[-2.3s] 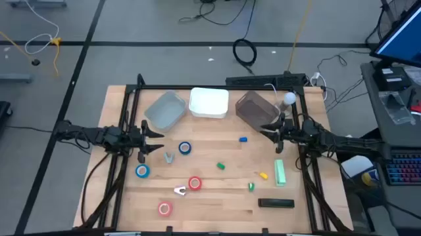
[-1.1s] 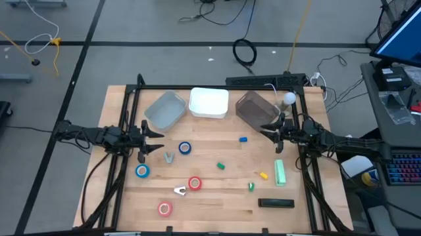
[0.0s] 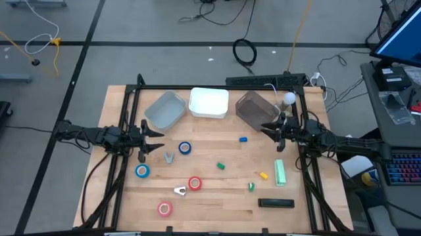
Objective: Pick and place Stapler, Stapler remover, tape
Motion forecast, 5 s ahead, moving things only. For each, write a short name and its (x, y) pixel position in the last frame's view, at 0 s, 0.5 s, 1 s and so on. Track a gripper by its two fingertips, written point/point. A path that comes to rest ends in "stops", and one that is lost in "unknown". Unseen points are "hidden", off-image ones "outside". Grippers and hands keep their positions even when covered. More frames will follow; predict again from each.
robot's right gripper: (260, 130)/(261, 126) (267, 124)/(266, 120) (279, 119)/(277, 115) (261, 121)/(261, 117) (267, 141)/(268, 140) (280, 162)/(282, 162) (286, 172)/(286, 172) (289, 166)/(289, 166) (296, 170)/(299, 170) (291, 171)/(300, 171) (281, 175)/(291, 176)

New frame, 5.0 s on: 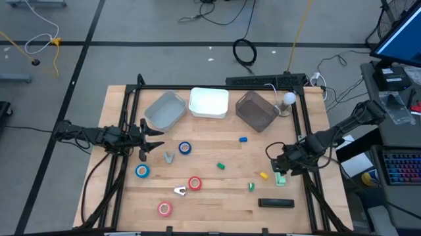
mint green stapler: (280, 172) (280, 172) (280, 172) (280, 172) (280, 173) (280, 173) (277, 164) (252, 150) (223, 136) (214, 138) (215, 142)
robot's left gripper: (164, 134)/(164, 143) (164, 134)/(164, 143) (164, 134)/(164, 143) (164, 134)/(164, 143) (164, 134)/(164, 143) (164, 133)/(164, 142) (161, 130)/(159, 135) (159, 124)/(157, 129) (167, 123)/(166, 128) (181, 123)/(183, 132) (199, 129)/(200, 139)
robot's right gripper: (281, 175)/(291, 176) (280, 175)/(290, 176) (277, 174)/(286, 175) (277, 179)/(285, 180) (279, 182)/(285, 183) (280, 183)/(285, 183) (277, 174)/(282, 174) (251, 162)/(255, 161) (223, 145)/(226, 142) (219, 147)/(221, 142) (223, 149)/(224, 144)

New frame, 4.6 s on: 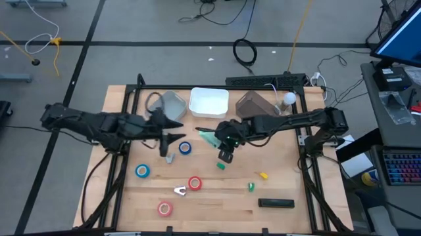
mint green stapler: (212, 140) (215, 142) (216, 145) (216, 146) (215, 147) (214, 147) (196, 136) (181, 118) (169, 102) (167, 103) (165, 103)
robot's left gripper: (185, 126)/(187, 135) (202, 129)/(203, 139) (209, 134)/(209, 144) (211, 139)/(210, 148) (212, 138)/(211, 147) (211, 142)/(211, 148) (195, 132)/(196, 138) (178, 114)/(181, 120) (166, 98)/(171, 102) (164, 100)/(168, 103) (161, 103)/(165, 106)
robot's right gripper: (219, 147)/(221, 143) (224, 149)/(225, 144) (225, 151)/(226, 146) (222, 152)/(223, 147) (222, 152)/(223, 147) (222, 153)/(223, 147) (231, 160)/(232, 153) (244, 142)/(246, 135) (257, 139)/(259, 133) stops

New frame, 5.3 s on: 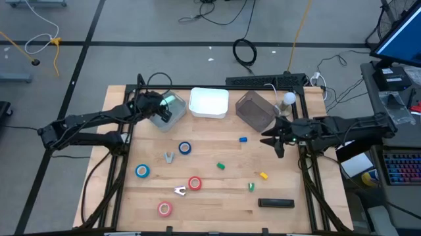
robot's left gripper: (162, 102)/(166, 104) (164, 101)/(167, 104) (160, 100)/(164, 103) (160, 102)/(164, 105) (160, 104)/(164, 107) (159, 108)/(162, 112) (158, 107)/(164, 112) (159, 96)/(166, 101) (172, 106)/(176, 112) (175, 116)/(179, 122) (177, 122)/(179, 130)

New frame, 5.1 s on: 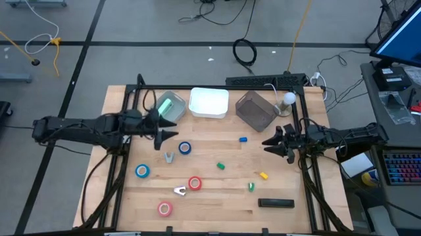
robot's left gripper: (177, 126)/(178, 134) (177, 139)/(178, 146) stops
robot's right gripper: (264, 149)/(262, 144) (263, 156)/(261, 150) (274, 180)/(272, 176) (291, 199)/(290, 198) (293, 199)/(293, 199) (291, 201)/(293, 194) (291, 205)/(292, 196) (287, 206)/(288, 198) (286, 209)/(288, 202) (284, 208)/(286, 201) (284, 197)/(287, 191)

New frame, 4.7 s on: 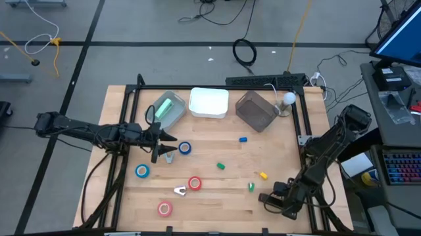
black stapler: (276, 203) (277, 194) (277, 192) (277, 192) (269, 191) (251, 170) (231, 148) (212, 132) (198, 119) (199, 119) (202, 121)
robot's left gripper: (177, 140)/(177, 148) (177, 140)/(177, 148) (177, 140)/(177, 148) (178, 140)/(177, 148) (179, 137)/(178, 145) (178, 133)/(176, 141) (178, 132)/(176, 138) (177, 123)/(176, 127) (181, 121)/(181, 126) (188, 119)/(192, 125) (187, 117)/(191, 123)
robot's right gripper: (284, 205)/(286, 198) (284, 196)/(288, 189) (286, 196)/(288, 191) (287, 199)/(289, 194) (285, 206)/(286, 202) (255, 179)/(255, 175) (232, 148)/(233, 143) (211, 130)/(213, 125) (200, 124)/(203, 120) (201, 124)/(204, 120) (205, 127)/(209, 123)

